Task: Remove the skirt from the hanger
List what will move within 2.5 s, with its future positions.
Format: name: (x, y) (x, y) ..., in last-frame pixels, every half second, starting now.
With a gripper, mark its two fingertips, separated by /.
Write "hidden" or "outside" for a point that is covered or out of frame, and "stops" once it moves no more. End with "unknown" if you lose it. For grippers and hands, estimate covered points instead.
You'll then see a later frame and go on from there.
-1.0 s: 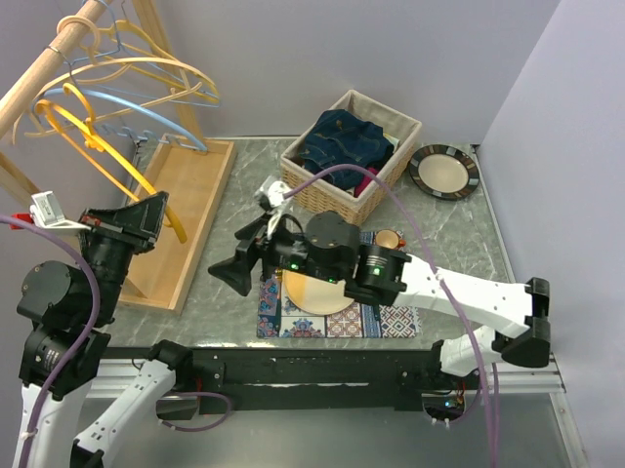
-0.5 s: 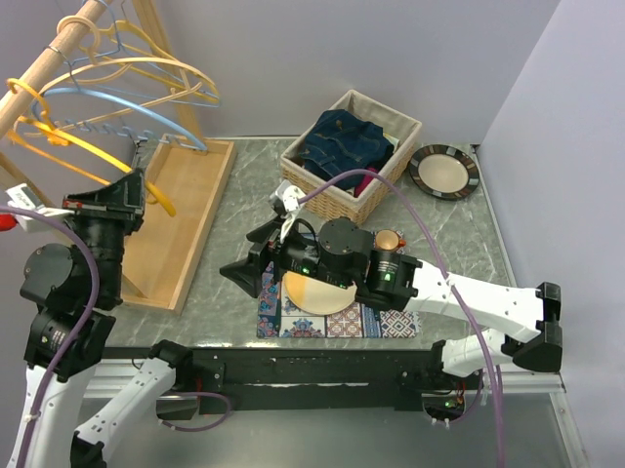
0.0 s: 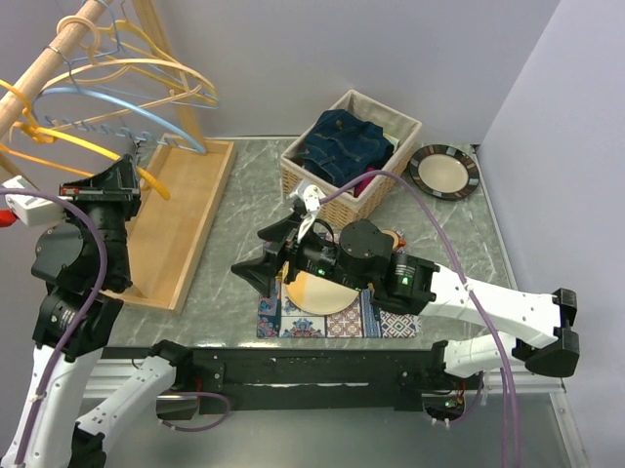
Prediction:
yellow plastic hanger: (78, 151) (80, 154) (79, 153) (75, 160) (72, 170) (81, 161)
robot's left gripper: (128, 155)/(128, 155) (135, 155)/(135, 155) (140, 164)/(143, 143) (162, 203)/(176, 182) (169, 229)/(196, 232) (242, 241)/(260, 254)
robot's right gripper: (232, 265)/(257, 232) (234, 265)/(259, 233) (238, 265)/(263, 233) (260, 263)/(288, 237) (298, 245)/(328, 231) (325, 238)/(359, 234)

